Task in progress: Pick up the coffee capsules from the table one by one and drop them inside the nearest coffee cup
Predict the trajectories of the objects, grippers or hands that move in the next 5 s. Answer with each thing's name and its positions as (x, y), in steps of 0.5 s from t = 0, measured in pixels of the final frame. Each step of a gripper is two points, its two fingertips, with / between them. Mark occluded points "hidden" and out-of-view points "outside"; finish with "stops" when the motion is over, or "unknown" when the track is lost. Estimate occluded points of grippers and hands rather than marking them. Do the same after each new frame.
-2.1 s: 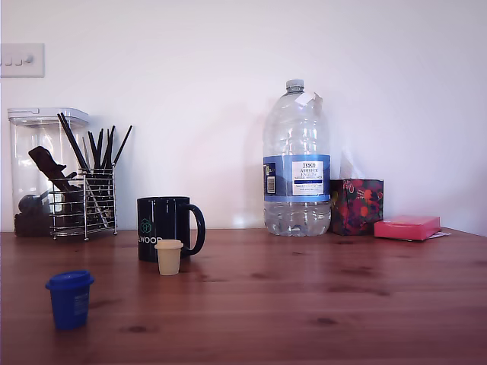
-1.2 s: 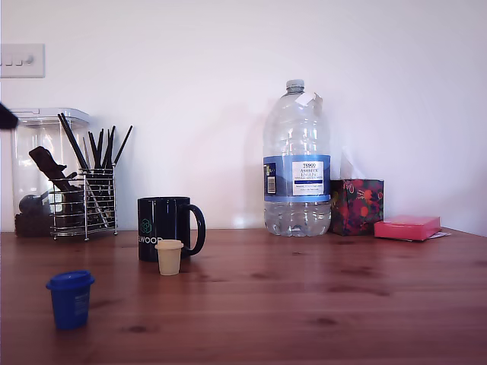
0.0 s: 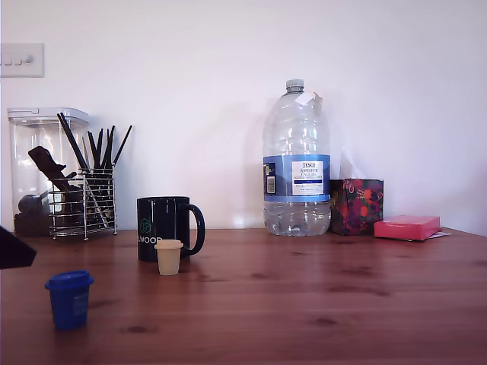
blue coffee capsule: (70, 300) (70, 300) (70, 300) (70, 300) (69, 299) (74, 284) (100, 223) (131, 135) (128, 119) (136, 123) (151, 153)
black robot gripper: (34, 259)/(30, 257) (65, 268)/(58, 265) (91, 281)/(76, 273) (103, 287)/(75, 274) (99, 298)/(75, 286) (97, 289)/(82, 280) (119, 230)/(106, 225) (146, 140)/(135, 140) (143, 124)/(132, 125) (150, 128)/(139, 129) (163, 158)/(150, 160)

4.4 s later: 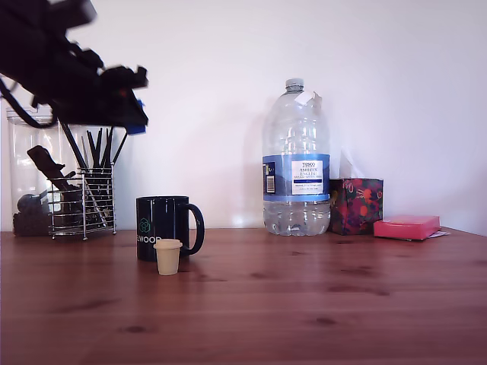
blue coffee capsule: (133, 117) (148, 147) (163, 176) (163, 191) hidden hidden hidden hidden hidden hidden hidden
black robot gripper: (147, 122)/(136, 123) (160, 152)/(148, 154) (174, 181)/(160, 184) (176, 182)/(154, 185) (174, 183)/(157, 185) (169, 184)/(155, 186) (151, 186)/(138, 187) (133, 188)/(120, 188) (145, 214)/(125, 211) (160, 243)/(132, 236) (172, 259)/(143, 251)

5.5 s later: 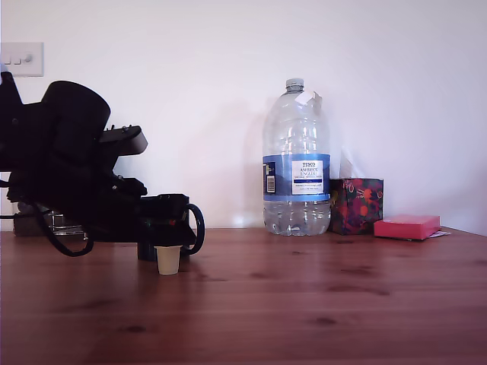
beige coffee capsule: (169, 257) (169, 257) (169, 255) (169, 242) (165, 186) (161, 142) (158, 145) (161, 167) (161, 174) hidden hidden
black robot gripper: (195, 240)/(168, 238) (194, 252)/(168, 249) (189, 261)/(169, 257) (183, 251)/(170, 248) (179, 195)/(166, 194) (175, 151)/(163, 151) (171, 154)/(159, 155) (173, 176)/(160, 178) (176, 183)/(157, 185) (180, 183)/(152, 187) (172, 169)/(151, 173)

